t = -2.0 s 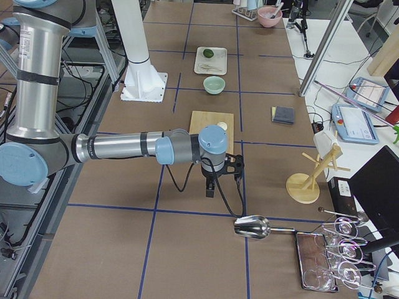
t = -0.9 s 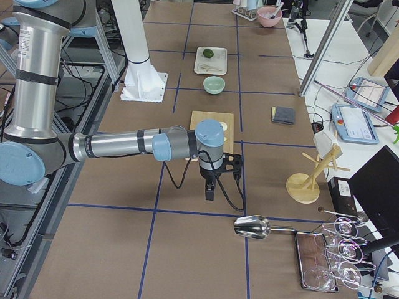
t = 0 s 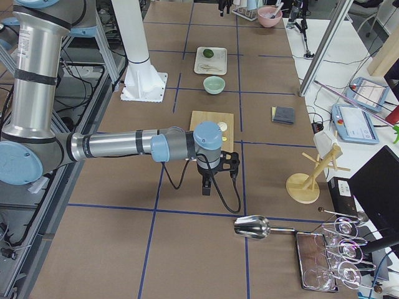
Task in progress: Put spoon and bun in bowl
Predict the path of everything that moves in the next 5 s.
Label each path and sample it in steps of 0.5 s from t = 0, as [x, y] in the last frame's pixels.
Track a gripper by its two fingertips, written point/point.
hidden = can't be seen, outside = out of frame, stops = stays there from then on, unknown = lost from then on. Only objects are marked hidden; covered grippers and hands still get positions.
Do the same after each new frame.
white spoon: [211, 68] [211, 68] [211, 68] [211, 68] [211, 68] [211, 68] [211, 68] [211, 67] [212, 66] [214, 69] [217, 76]
robot's left gripper: [226, 15]/[221, 18] [225, 31]/[219, 34] [223, 47]/[218, 51] [220, 57]/[216, 62] [216, 63]/[212, 68] [215, 66]/[212, 70] [215, 67]/[212, 70] [215, 67]/[213, 70] [214, 68]/[213, 69] [217, 70]/[216, 71] [221, 78]/[221, 79]
robot's right gripper: [209, 171]/[207, 191] [208, 165]/[207, 186] [209, 162]/[209, 182] [208, 163]/[209, 182] [208, 164]/[208, 184] [208, 165]/[208, 185] [207, 165]/[208, 185] [207, 166]/[208, 185] [207, 166]/[207, 186] [207, 165]/[208, 185] [208, 162]/[208, 182]

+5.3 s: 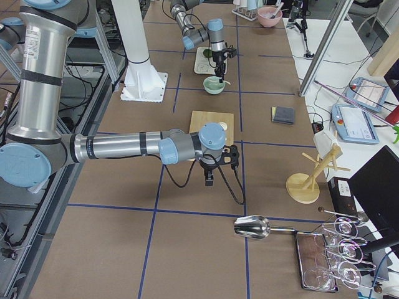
white bun: [222, 126] hidden hidden hidden hidden [222, 127] [223, 127] [220, 112] [218, 95] [215, 81] [210, 83]
robot's left gripper: [222, 82]/[221, 83] [223, 80]/[221, 83] [234, 64]/[231, 68] [236, 54]/[232, 57] [235, 52]/[231, 56] [235, 52]/[231, 55] [235, 52]/[231, 55] [234, 50]/[230, 54] [232, 44]/[228, 48] stops
robot's right gripper: [208, 161]/[208, 181] [210, 155]/[211, 174] [222, 124]/[220, 140] [222, 112]/[220, 125] [221, 117]/[220, 128] [222, 120]/[221, 129] [224, 124]/[223, 129] [225, 120]/[225, 122] [222, 100]/[221, 102] [216, 79]/[215, 82] [217, 75]/[214, 81]

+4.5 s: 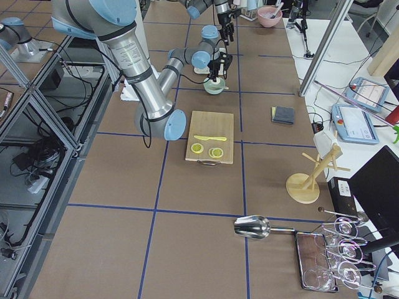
robot's left gripper: [231, 42]/[227, 46] [232, 42]/[227, 46] [231, 42]/[227, 46] [235, 30]/[229, 36] [237, 6]/[230, 12] outside outside outside outside/[223, 1] stops
robot's right gripper: [216, 79]/[215, 82] [217, 75]/[214, 81] [219, 76]/[214, 87] [232, 100]/[229, 113] [241, 133]/[243, 150] [234, 159]/[239, 178] [223, 169]/[227, 189] [223, 169]/[228, 188] [222, 173]/[226, 193] [217, 185]/[220, 205] [217, 186]/[219, 207]

